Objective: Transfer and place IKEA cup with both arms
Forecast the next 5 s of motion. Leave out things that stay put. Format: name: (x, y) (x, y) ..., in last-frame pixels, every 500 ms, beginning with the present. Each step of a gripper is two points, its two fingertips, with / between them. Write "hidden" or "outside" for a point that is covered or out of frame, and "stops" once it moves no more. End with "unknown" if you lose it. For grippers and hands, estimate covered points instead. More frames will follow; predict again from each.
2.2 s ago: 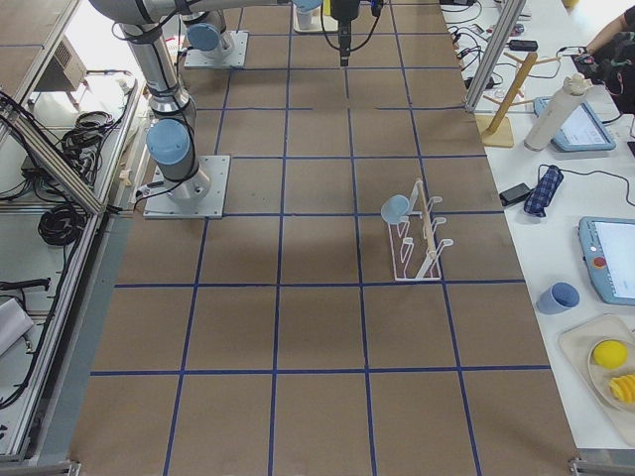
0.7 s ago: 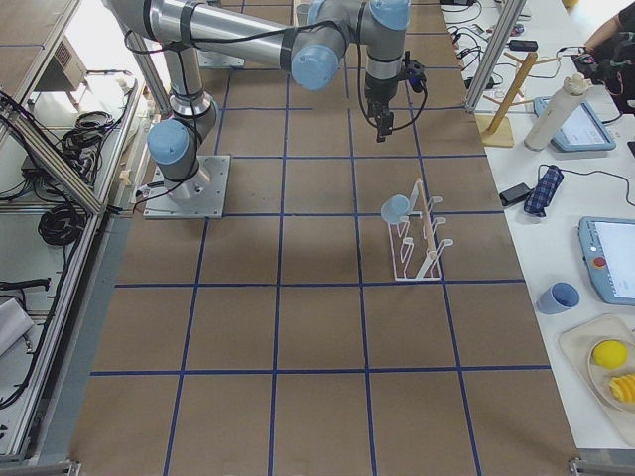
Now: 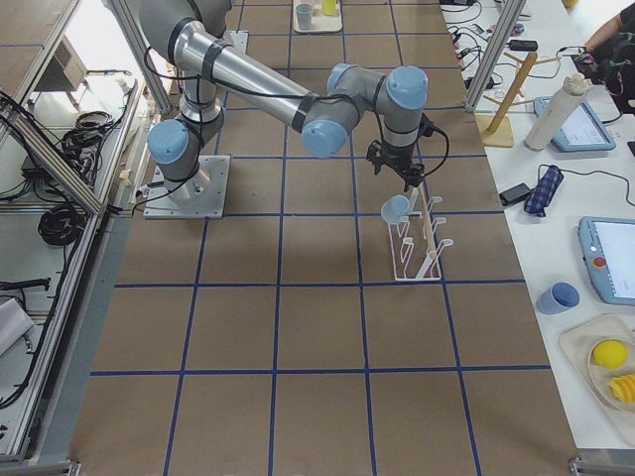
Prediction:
light blue cup: (395, 209) (396, 209) (397, 209) (398, 209) (400, 208) (401, 208) (397, 193) (388, 167) (380, 142) hidden hidden
robot's right gripper: (379, 173)/(406, 189) (385, 189)/(416, 198) (385, 198)/(415, 206) (384, 202)/(413, 210) (387, 205)/(414, 212) (392, 206)/(414, 211) (392, 195)/(415, 200) (384, 166)/(407, 171) (374, 132)/(392, 146) (363, 91)/(370, 113) (345, 49)/(344, 72)

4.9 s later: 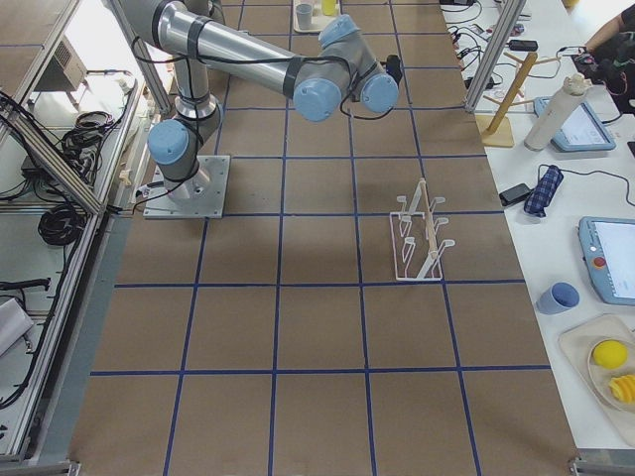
robot's right gripper: (349, 55)/(349, 79) (336, 20)/(331, 43) outside/(326, 11) outside outside outside outside outside outside outside outside

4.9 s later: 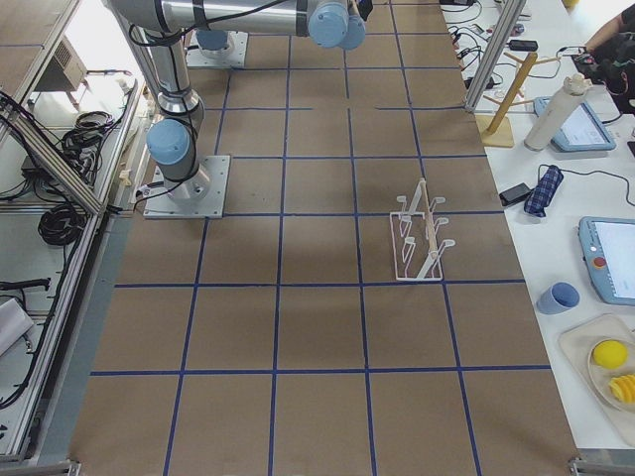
robot's left gripper: outside outside outside outside outside (334, 5)/(334, 5) (335, 12)/(335, 12) (335, 16)/(334, 16) (333, 19)/(333, 20) (332, 13)/(331, 19) outside/(330, 1)
robot's right gripper: outside outside/(323, 14) (317, 11)/(321, 43) (317, 48)/(327, 77) (324, 73)/(336, 99) (331, 81)/(341, 103) (338, 74)/(346, 93) (353, 68)/(357, 85) (356, 63)/(358, 82) stops

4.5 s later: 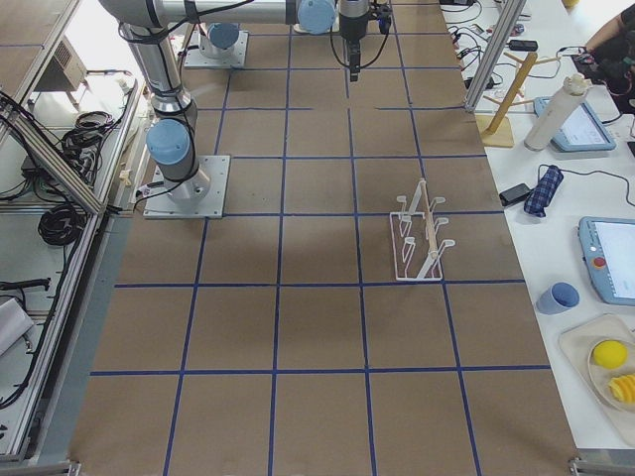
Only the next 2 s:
robot's left gripper: (332, 13)/(331, 19) outside/(330, 1) outside outside outside

